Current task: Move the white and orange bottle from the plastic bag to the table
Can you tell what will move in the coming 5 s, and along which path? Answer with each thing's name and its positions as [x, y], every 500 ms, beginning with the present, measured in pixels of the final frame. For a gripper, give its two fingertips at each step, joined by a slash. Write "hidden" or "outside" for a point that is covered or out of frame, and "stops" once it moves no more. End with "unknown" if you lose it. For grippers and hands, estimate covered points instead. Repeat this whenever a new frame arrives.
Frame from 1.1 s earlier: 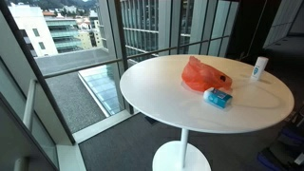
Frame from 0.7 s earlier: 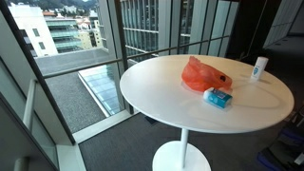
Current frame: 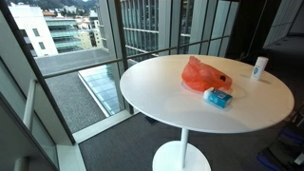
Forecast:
white and orange bottle: hidden hidden hidden hidden hidden hidden hidden [206, 77] [206, 75] [210, 68] [219, 56]
black robot gripper: outside [233, 20]/[247, 21] [218, 43]/[232, 42] [210, 54]/[223, 52] [206, 61]/[220, 59] [203, 66]/[217, 63] [201, 68]/[215, 65] [202, 69]/[214, 67] [204, 68]/[212, 66] [208, 60]/[216, 59] [217, 48]/[224, 47]

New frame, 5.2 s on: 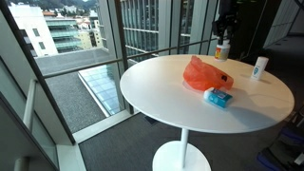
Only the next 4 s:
white and orange bottle: [222, 51] [236, 51] [241, 60] [240, 68] [239, 71] stops
black robot gripper: [220, 44]/[228, 42] [234, 44]/[242, 43] [239, 54]/[247, 52] [239, 61]/[246, 60] [235, 63]/[248, 62] [230, 57]/[244, 56] outside outside outside

